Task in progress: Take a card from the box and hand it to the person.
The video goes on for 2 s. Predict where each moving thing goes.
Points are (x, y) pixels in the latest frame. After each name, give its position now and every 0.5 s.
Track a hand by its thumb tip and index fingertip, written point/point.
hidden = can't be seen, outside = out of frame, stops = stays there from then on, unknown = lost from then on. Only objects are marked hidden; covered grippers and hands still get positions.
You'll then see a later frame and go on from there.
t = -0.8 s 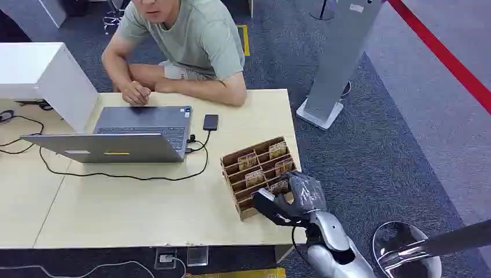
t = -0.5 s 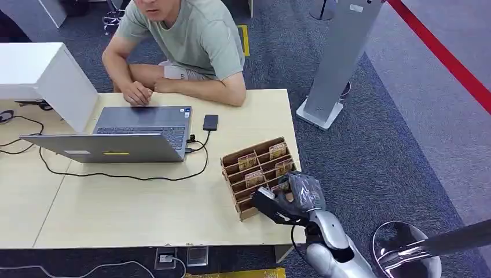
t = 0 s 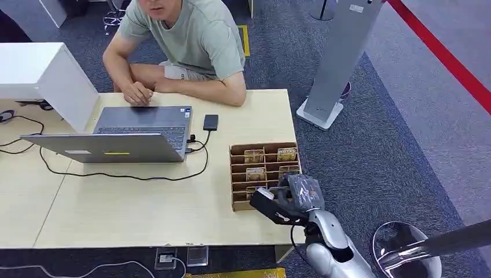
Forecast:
small printed card: (286, 193) hidden (288, 167) (261, 141) (219, 112)
robot hand: (281, 193)/(283, 182) (283, 192)/(285, 180) (295, 174)/(296, 167) (269, 147)/(271, 139) (229, 117)/(229, 109)
human hand on the right: (156, 83)/(153, 90) (156, 83)/(153, 90) (156, 83)/(153, 90) (183, 80)/(179, 81) (210, 103)/(216, 120)

